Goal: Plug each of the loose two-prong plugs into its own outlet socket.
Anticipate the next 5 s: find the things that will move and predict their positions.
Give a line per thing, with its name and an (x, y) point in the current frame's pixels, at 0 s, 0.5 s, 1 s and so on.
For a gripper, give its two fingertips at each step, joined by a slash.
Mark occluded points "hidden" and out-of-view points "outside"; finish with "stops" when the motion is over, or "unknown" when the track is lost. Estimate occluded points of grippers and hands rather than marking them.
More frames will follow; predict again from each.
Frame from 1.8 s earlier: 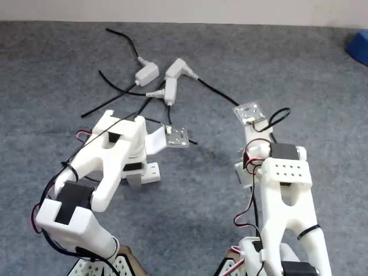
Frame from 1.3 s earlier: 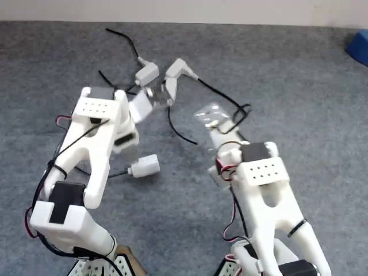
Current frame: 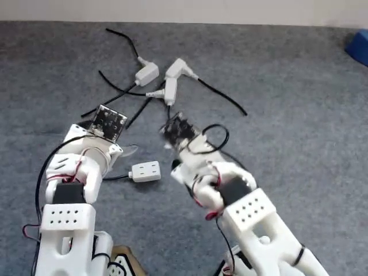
white plug with black cord: (179, 164) (173, 171) (170, 171) (168, 171) (166, 170) hidden hidden hidden hidden hidden hidden
left gripper: (138, 147)/(97, 120) (148, 146)/(109, 116) (153, 146)/(110, 113) (156, 157)/(117, 123) (159, 155)/(119, 123) (160, 154)/(117, 122) (159, 157)/(117, 125) (159, 154)/(119, 122) (143, 154)/(102, 129) (128, 154)/(85, 137) (108, 145)/(57, 141)
right gripper: (167, 149)/(175, 143) (159, 162)/(167, 155) (158, 163)/(166, 156) (157, 160)/(165, 153) (155, 159)/(163, 152) (156, 162)/(164, 155) (154, 166)/(162, 159) (152, 165)/(160, 158) (159, 159)/(167, 153) (165, 154)/(174, 148) (150, 155)/(160, 150)

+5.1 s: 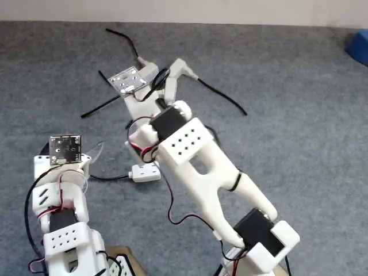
white plug with black cord: hidden hidden (154, 158) hidden (161, 165) (155, 166) (152, 166) (153, 165) (153, 166) stops
left gripper: (103, 141)/(50, 141) (90, 136)/(36, 143) (91, 137)/(36, 144) (91, 137)/(36, 144) (91, 137)/(36, 144) (92, 139)/(37, 145) (92, 140)/(37, 146) (92, 140)/(37, 146) (92, 140)/(37, 146) (92, 140)/(37, 146) (94, 145)/(44, 147)
right gripper: (145, 156)/(155, 151) (145, 164)/(156, 161) (148, 160)/(159, 158) (147, 164)/(157, 163) (153, 166)/(163, 164) (149, 167)/(159, 165) (146, 167)/(157, 165) (147, 167)/(157, 165) (147, 169)/(157, 166) (145, 169)/(159, 166) (142, 147)/(172, 137)

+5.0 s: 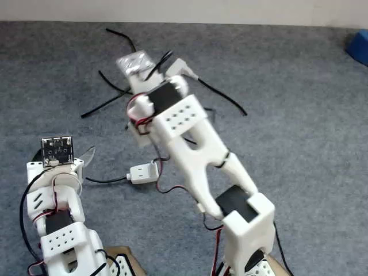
white outlet socket with black cord: (137, 175) (137, 175) (137, 175) (137, 175) (138, 176) (139, 179) hidden hidden (142, 98) (143, 102) (143, 103)
white plug with black cord: (156, 165) (157, 164) (156, 164) (155, 163) (155, 164) (159, 165) (158, 140) (154, 97) (159, 97) (164, 122) (164, 128)
left gripper: (94, 145)/(44, 147) (120, 165)/(72, 154) (127, 175)/(95, 157) (135, 185)/(118, 160) (141, 194)/(137, 163) (145, 197)/(141, 168) (140, 170)/(135, 145) (128, 122)/(124, 104) (142, 110)/(138, 94) (68, 107)/(60, 89) outside
right gripper: (142, 147)/(172, 137) (243, 114)/(282, 115) (245, 139)/(283, 140) (247, 165)/(284, 164) (248, 185)/(285, 184) (248, 185)/(285, 184) (247, 187)/(283, 185) (244, 190)/(279, 186) (243, 190)/(278, 186) (241, 191)/(276, 187) (240, 191)/(275, 187)

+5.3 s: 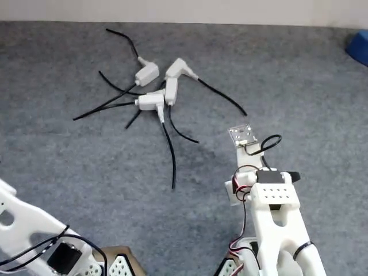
white outlet socket with black cord: hidden hidden hidden hidden hidden hidden hidden (111, 151) (136, 184) (139, 192) (140, 195)
left gripper: outside outside outside outside outside outside outside (120, 159)/(113, 141) (142, 192)/(139, 174) (147, 201)/(145, 183) (152, 203)/(151, 185)

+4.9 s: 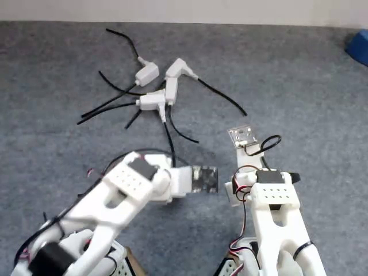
white outlet socket with black cord: (139, 194) (144, 201) stops
left gripper: (151, 202)/(149, 183) (157, 210)/(155, 190) (155, 212)/(152, 186) (140, 203)/(132, 174) (36, 140)/(0, 128) outside outside outside outside outside outside

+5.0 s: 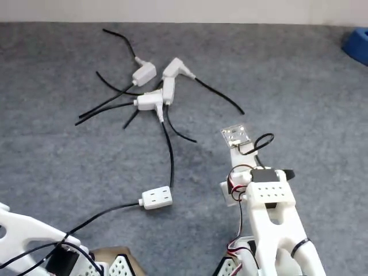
left gripper: outside outside outside outside outside outside outside outside outside (86, 112)/(81, 98) (177, 132)/(175, 112)
right gripper: (236, 191)/(271, 185) (236, 191)/(271, 185) (236, 191)/(271, 185) (236, 191)/(271, 185) (236, 191)/(271, 185) (236, 191)/(271, 185) (236, 191)/(271, 185) (236, 191)/(271, 185) (236, 191)/(272, 186) (242, 191)/(277, 187) (263, 190)/(298, 192)

